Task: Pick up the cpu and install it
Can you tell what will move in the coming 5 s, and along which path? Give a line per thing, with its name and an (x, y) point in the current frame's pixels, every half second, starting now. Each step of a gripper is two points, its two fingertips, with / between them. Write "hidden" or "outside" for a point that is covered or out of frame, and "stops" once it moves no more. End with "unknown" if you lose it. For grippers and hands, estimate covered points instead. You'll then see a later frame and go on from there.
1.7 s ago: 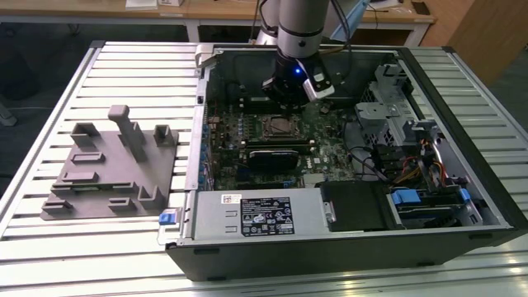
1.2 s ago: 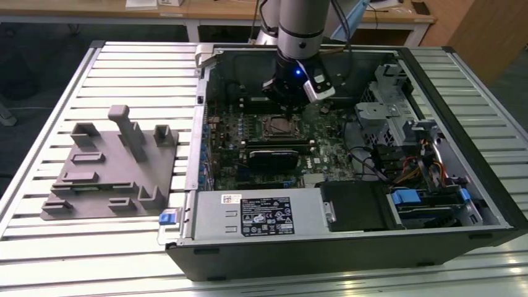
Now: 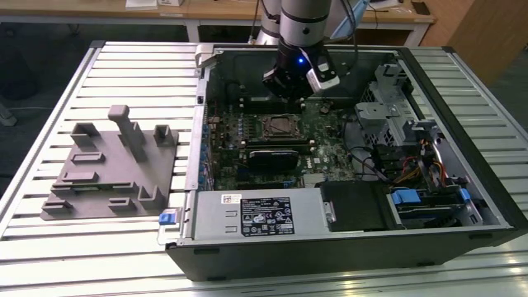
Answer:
gripper: (288, 114)/(288, 114) (289, 117)/(289, 117) (289, 121)/(288, 121) (289, 123)/(289, 123) (289, 126)/(289, 126) (290, 129)/(289, 129) (289, 132)/(289, 132) (283, 133)/(283, 133) (281, 134)/(280, 134) stops

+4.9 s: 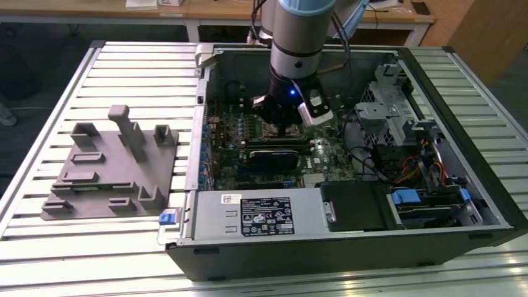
gripper: (280, 137)/(279, 137) (280, 139)/(279, 139) (278, 139)/(277, 139) (275, 139)/(274, 139) (274, 140)/(274, 140) (274, 140)/(274, 140) (272, 141)/(272, 141) (270, 142)/(269, 142) stops

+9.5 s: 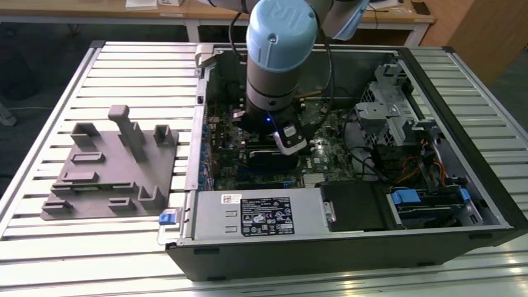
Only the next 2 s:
gripper: (261, 140)/(261, 140) (262, 138)/(261, 138) (262, 134)/(261, 134) (262, 130)/(262, 130) (262, 127)/(262, 127)

